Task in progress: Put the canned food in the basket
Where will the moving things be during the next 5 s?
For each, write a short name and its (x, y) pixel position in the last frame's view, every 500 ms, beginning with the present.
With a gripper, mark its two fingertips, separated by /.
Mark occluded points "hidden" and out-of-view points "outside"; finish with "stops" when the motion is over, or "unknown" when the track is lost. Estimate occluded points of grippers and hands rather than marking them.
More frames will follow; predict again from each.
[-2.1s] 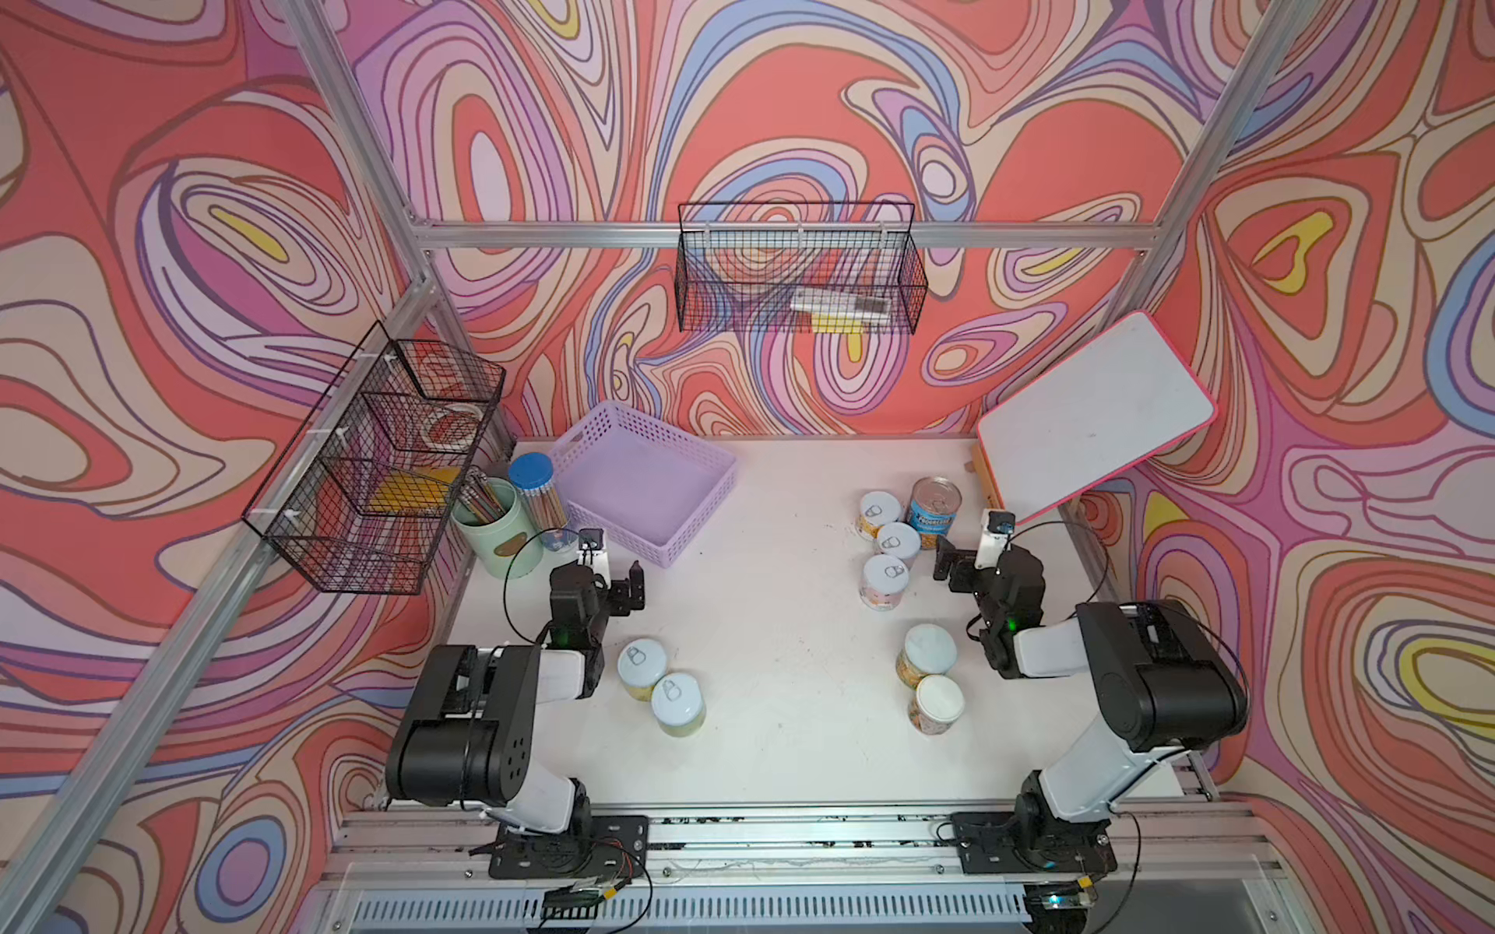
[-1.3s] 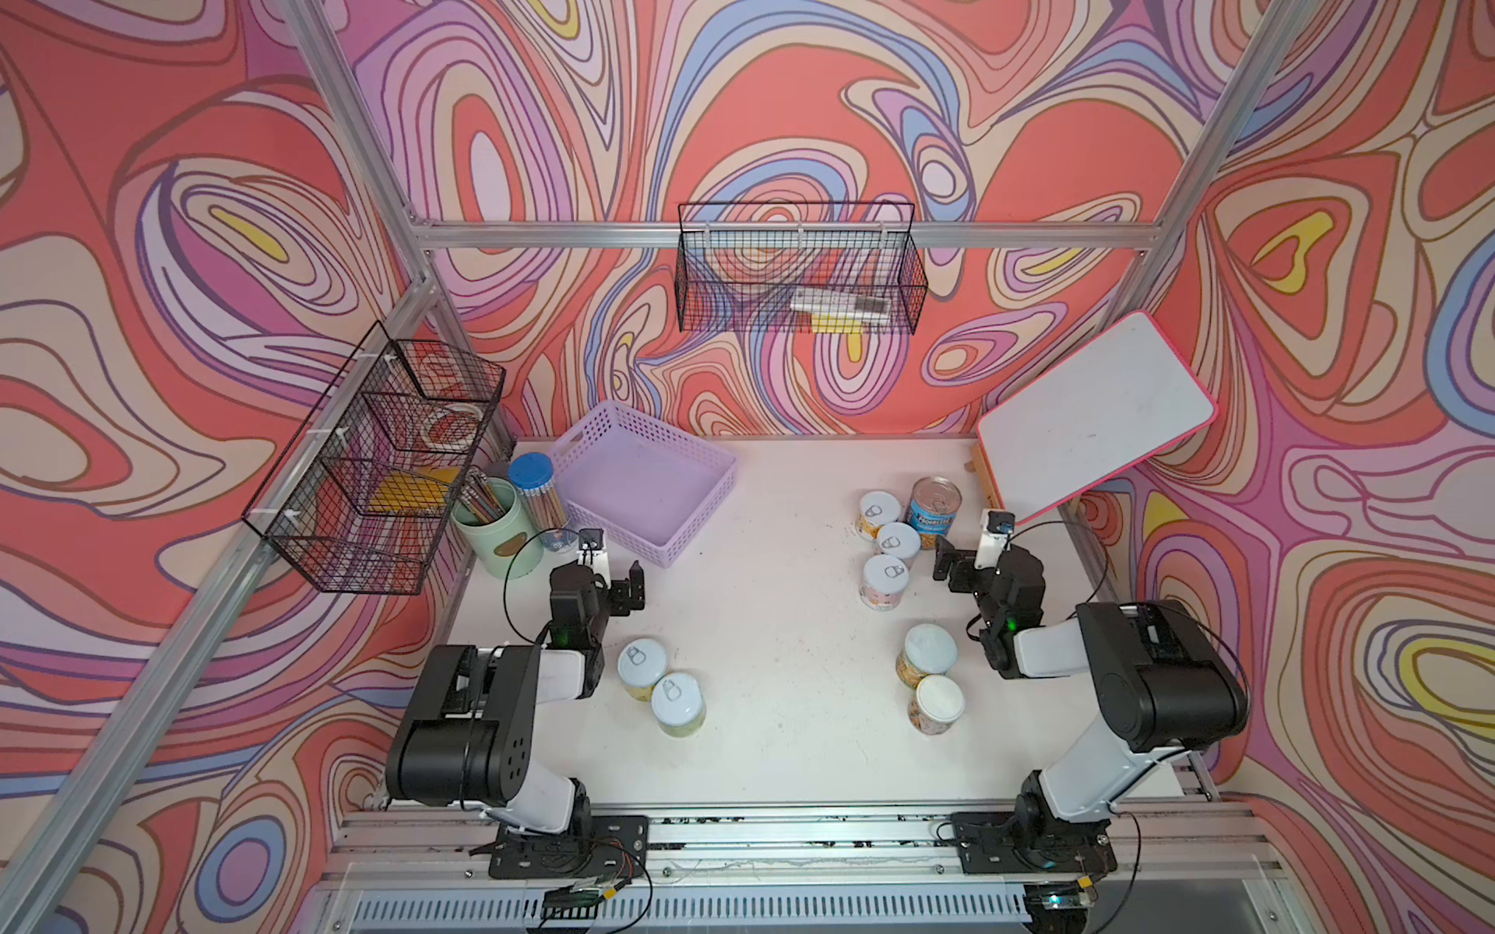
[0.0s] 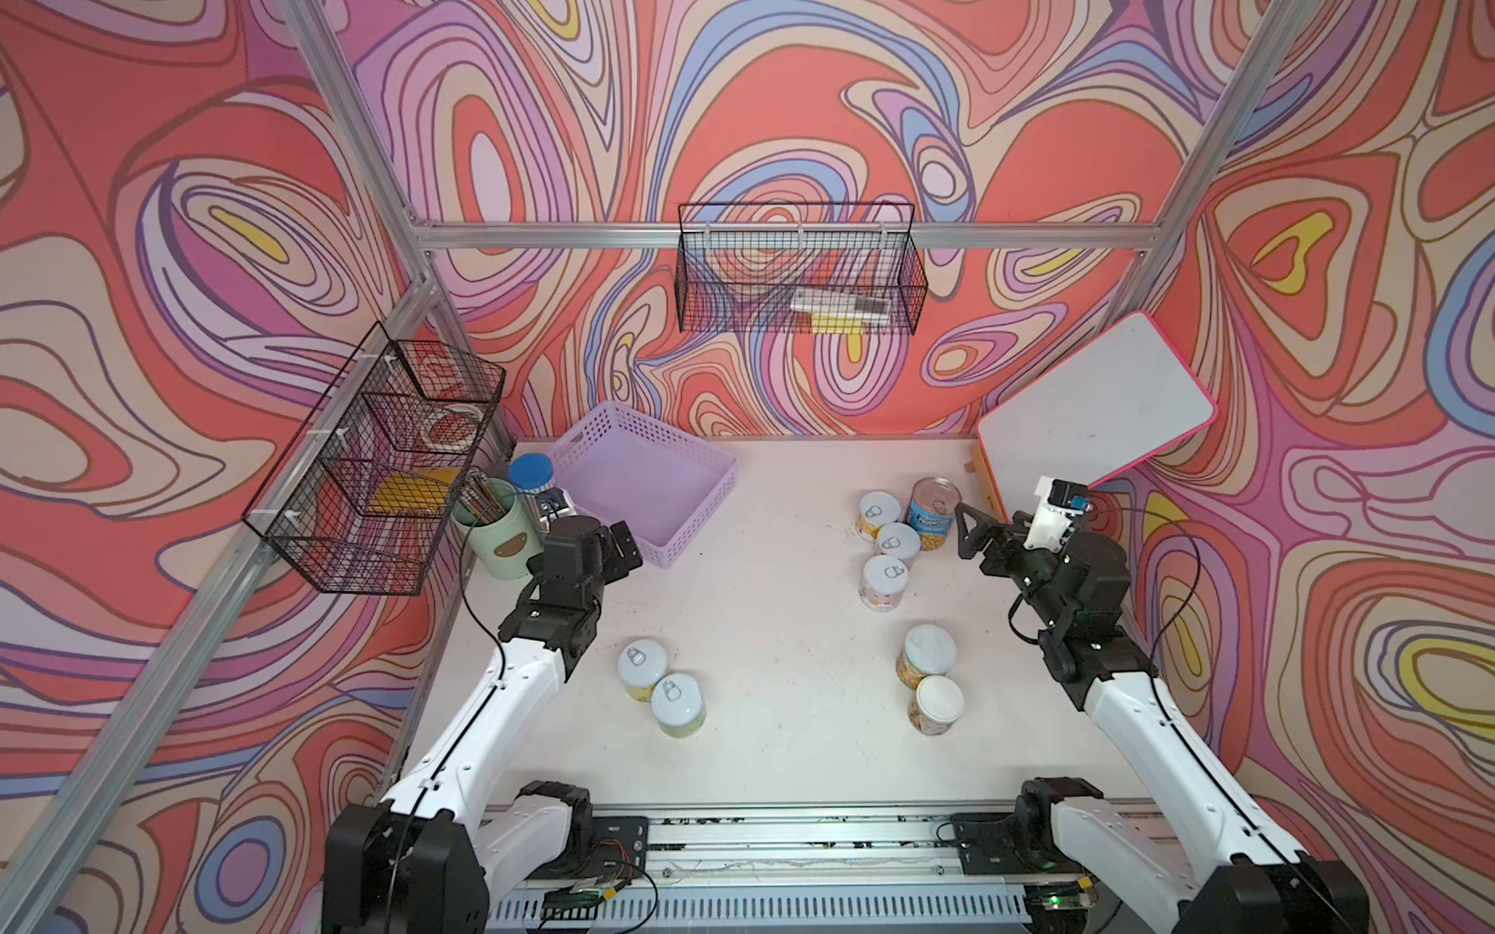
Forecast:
purple plastic basket: (640, 481) (640, 481) (640, 481) (640, 481) (646, 486) (660, 499) (698, 526) (725, 554) (740, 571) stops
robot's left gripper: (562, 550)/(621, 527) (594, 537)/(652, 518) (651, 509)/(704, 500) (675, 493)/(725, 488) (703, 515)/(751, 513) (731, 533)/(774, 533) (760, 579)/(803, 585) (781, 618)/(823, 629) (783, 621)/(829, 638) (668, 612)/(728, 602) (651, 620)/(705, 600)
robot's right gripper: (960, 506)/(1014, 514) (925, 502)/(972, 519) (835, 516)/(885, 518) (766, 553)/(817, 536) (785, 542)/(839, 526) (833, 524)/(895, 518) (850, 524)/(913, 522) (869, 525)/(924, 528) (854, 530)/(902, 532) (808, 517)/(851, 514) (770, 515)/(812, 508)

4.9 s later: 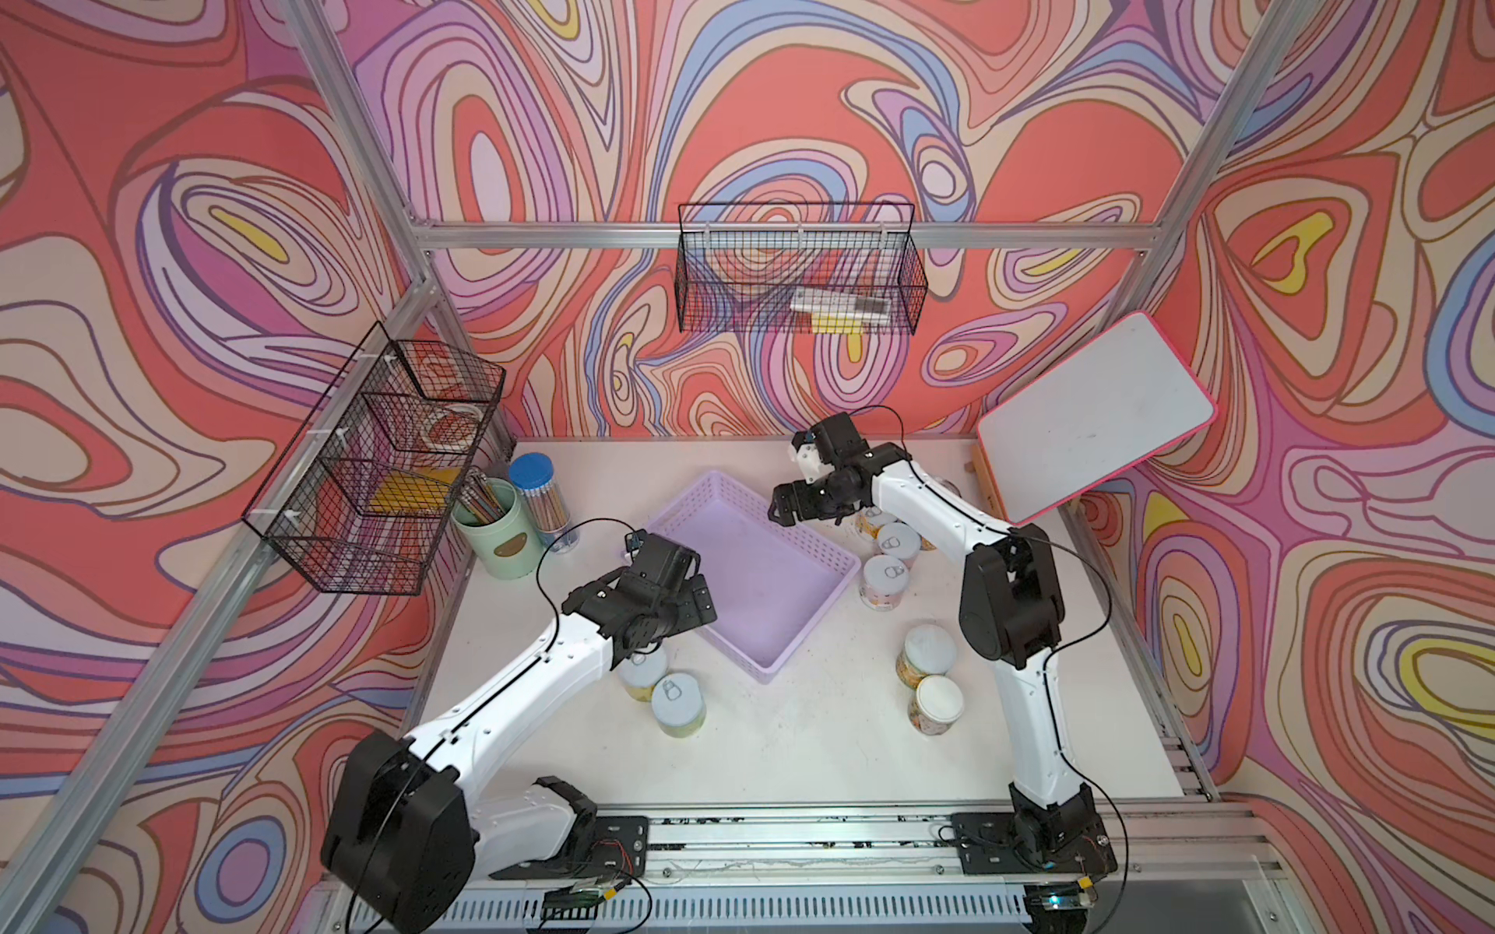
purple plastic basket: (740, 572) (744, 573) (761, 580) (778, 606) (788, 626) stops
robot's left gripper: (648, 619)/(704, 600) (673, 610)/(718, 593) (695, 609)/(722, 601) (695, 621)/(722, 614) (706, 637)/(734, 633) (692, 637)/(734, 630) (680, 619)/(727, 616) (725, 609)/(783, 624) (788, 549)/(844, 571) (829, 547)/(880, 575) (845, 565)/(892, 600)
robot's right gripper: (772, 515)/(815, 508) (778, 528)/(808, 522) (794, 554)/(820, 548) (811, 601)/(839, 596) (828, 625)/(859, 620) (820, 635)/(870, 626) (818, 612)/(874, 604) (855, 583)/(918, 581) (899, 511)/(960, 519) (907, 479)/(963, 489) (908, 476)/(963, 484)

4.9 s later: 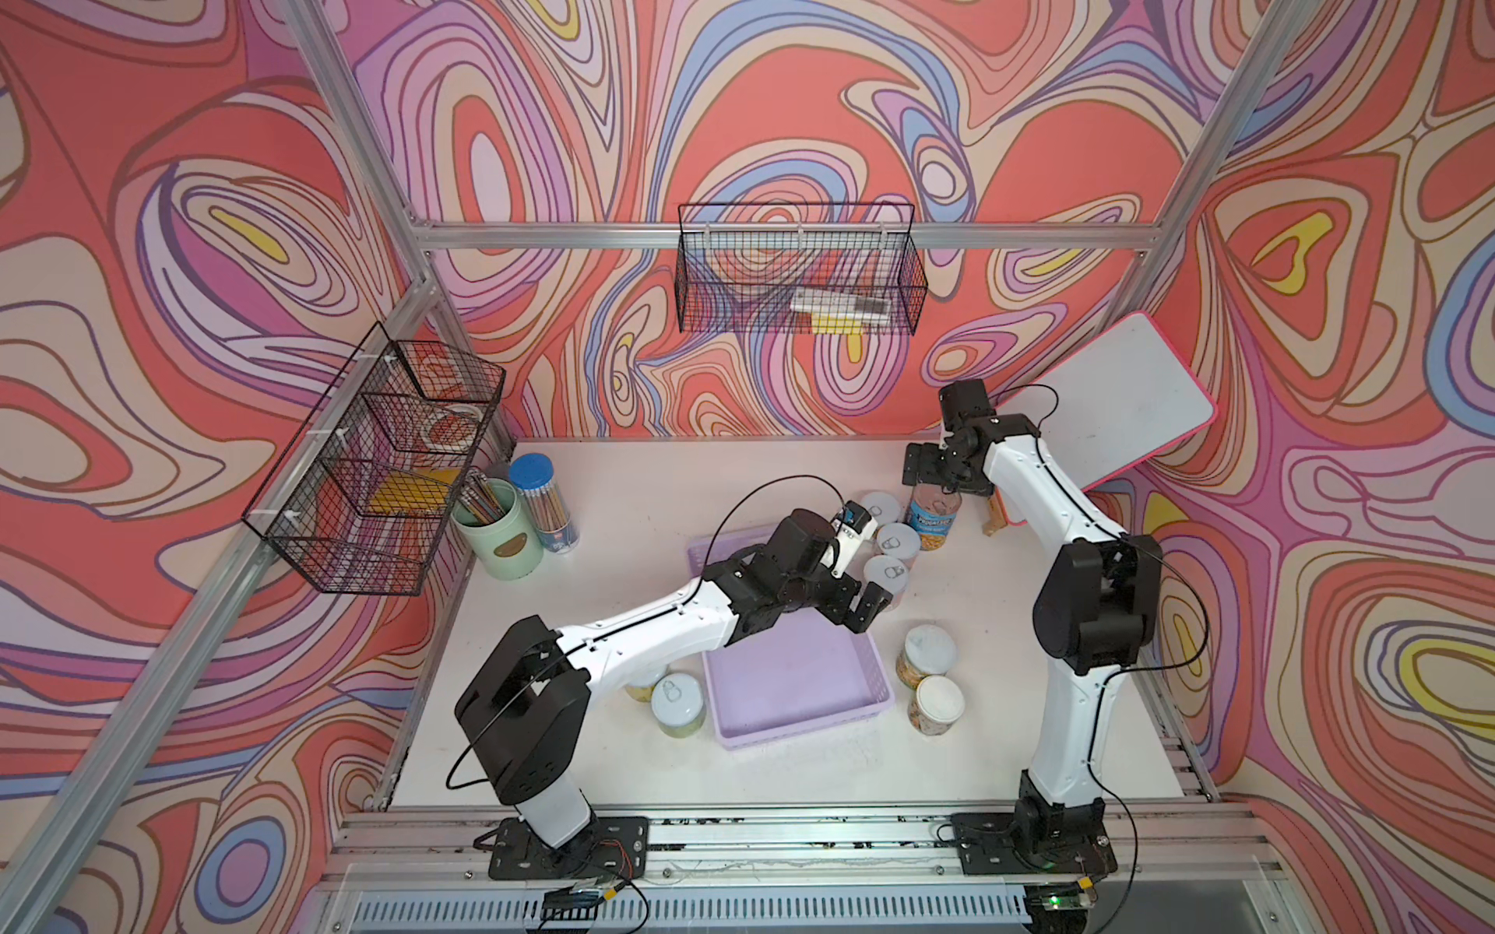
large blue-label can: (932, 509) (932, 509) (932, 509) (933, 510) (942, 524) (954, 535) (962, 539) (957, 533) (905, 522) (827, 526) (801, 542)
robot's left gripper: (844, 565)/(891, 599) (847, 567)/(893, 603) (850, 571)/(897, 608) (851, 572)/(898, 608) (855, 580)/(903, 617) (867, 586)/(915, 623) (876, 576)/(927, 610) (857, 558)/(908, 584) (805, 550)/(856, 567) (730, 554)/(782, 560) (707, 563)/(758, 565)
robot's right gripper: (909, 475)/(964, 484) (910, 490)/(965, 497) (912, 496)/(960, 503) (913, 496)/(961, 503) (922, 510)/(971, 516) (936, 527)/(988, 534) (945, 518)/(999, 526) (946, 518)/(1002, 526) (885, 495)/(941, 494) (800, 510)/(852, 501) (777, 528)/(827, 516)

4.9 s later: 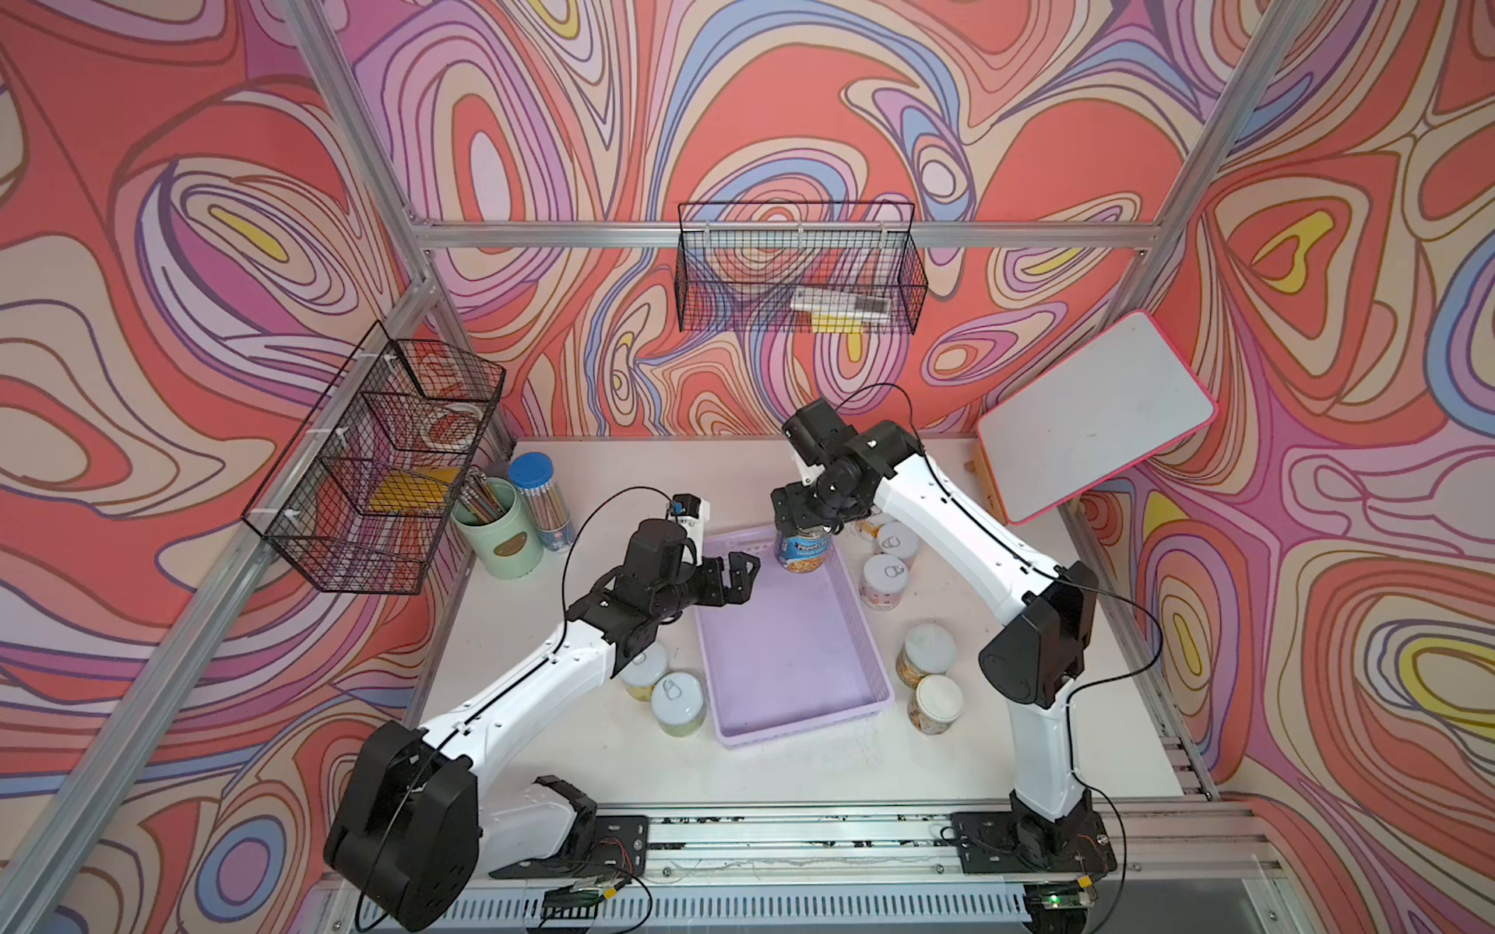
robot's left gripper: (707, 562)/(759, 564) (708, 576)/(760, 581) (723, 596)/(775, 607) (731, 601)/(783, 613) (732, 603)/(785, 616) (730, 603)/(783, 615) (723, 594)/(778, 607) (736, 596)/(792, 615) (773, 610)/(828, 638) (813, 629)/(864, 662) (830, 634)/(882, 666)
robot's right gripper: (781, 524)/(832, 512) (778, 543)/(829, 531) (782, 548)/(830, 537) (785, 546)/(833, 536) (784, 547)/(832, 537) (780, 547)/(835, 536) (782, 530)/(838, 522) (810, 542)/(868, 535) (859, 573)/(921, 572) (894, 624)/(957, 630) (899, 633)/(960, 642)

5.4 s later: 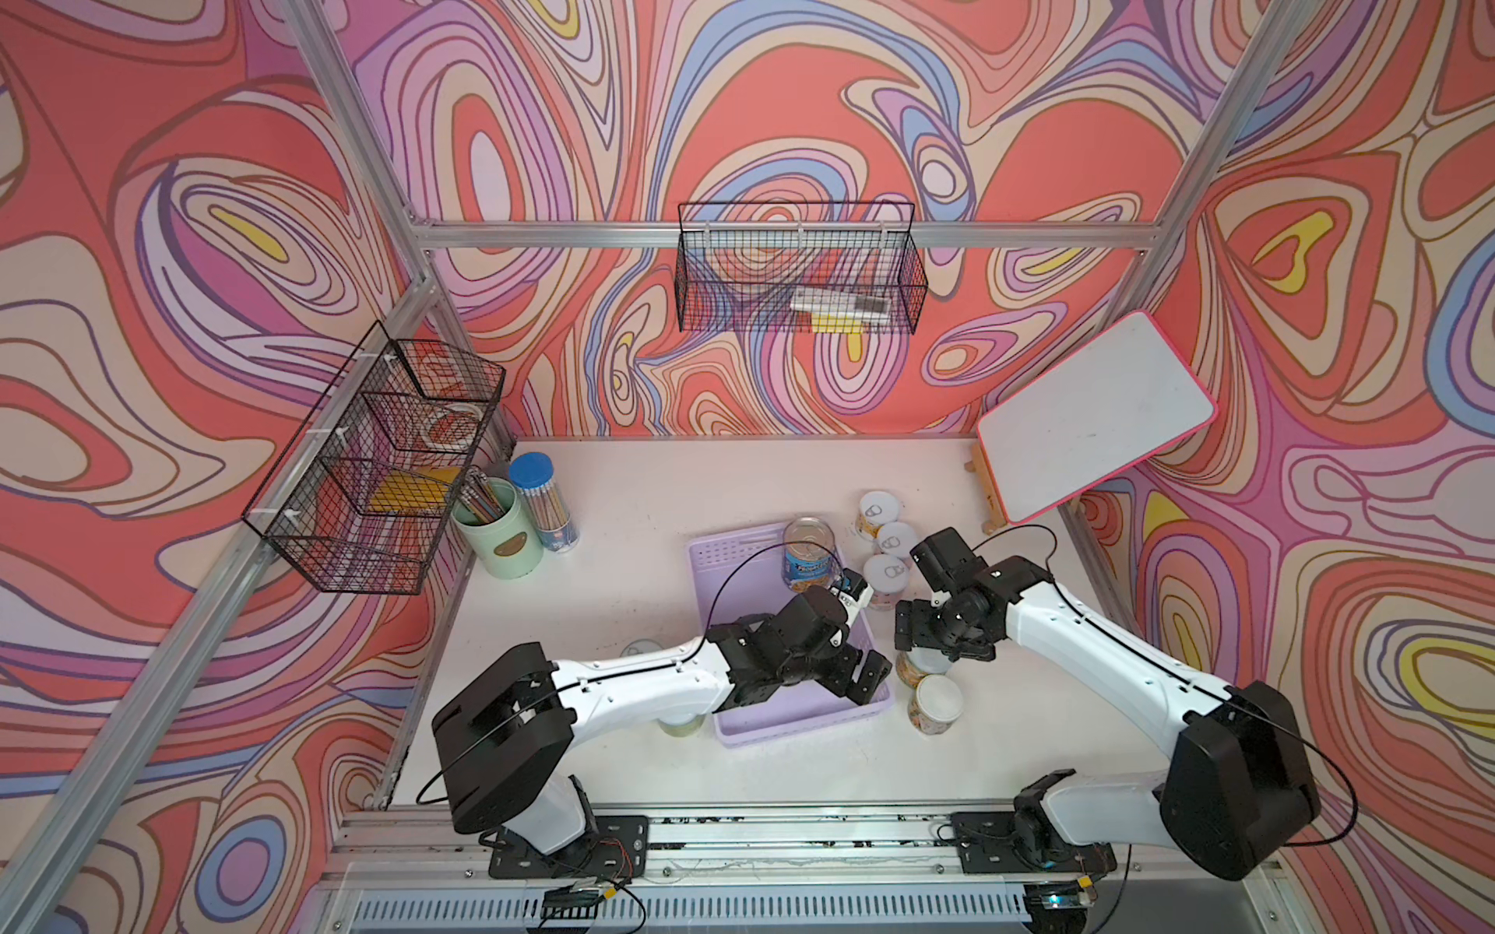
orange-label can: (925, 656) (925, 656) (926, 655) (927, 641) (911, 602) (863, 594) (830, 592) stops
robot's left gripper: (839, 637)/(890, 670) (839, 639)/(891, 670) (824, 623)/(876, 640) (806, 612)/(854, 612) (755, 582)/(798, 569) (709, 581)/(751, 565) (677, 572)/(726, 565) (702, 595)/(758, 614) stops
robot's right gripper: (900, 639)/(958, 647) (903, 643)/(954, 649) (907, 643)/(957, 648) (909, 629)/(961, 632) (891, 587)/(944, 586) (842, 581)/(891, 573) (807, 584)/(854, 573) (797, 584)/(842, 574) stops

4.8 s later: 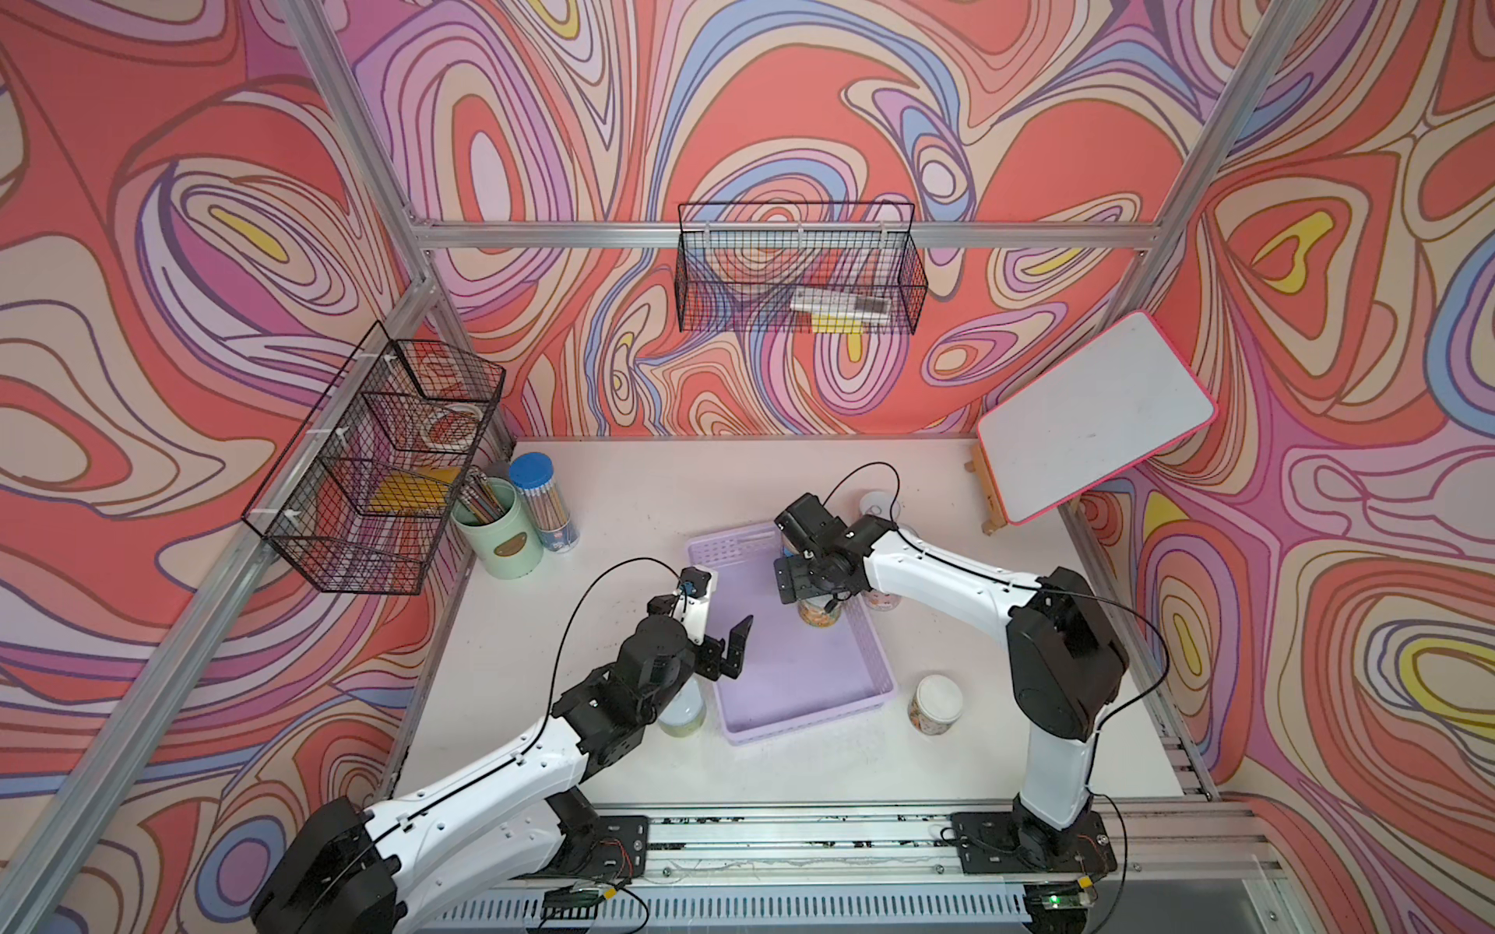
robot's left gripper: (694, 595)/(751, 619) (702, 589)/(761, 613) (740, 584)/(798, 613) (774, 568)/(832, 598) (820, 553)/(877, 587) (815, 548)/(870, 572) (800, 523)/(854, 535) (799, 528)/(852, 539) (794, 540)/(847, 549) stops
robot's right gripper: (788, 583)/(844, 572) (791, 571)/(849, 561) (816, 568)/(874, 557) (854, 548)/(914, 544) (879, 526)/(936, 531) (876, 516)/(932, 524) (869, 513)/(921, 516) (855, 500)/(906, 500) (860, 512)/(907, 508) stops

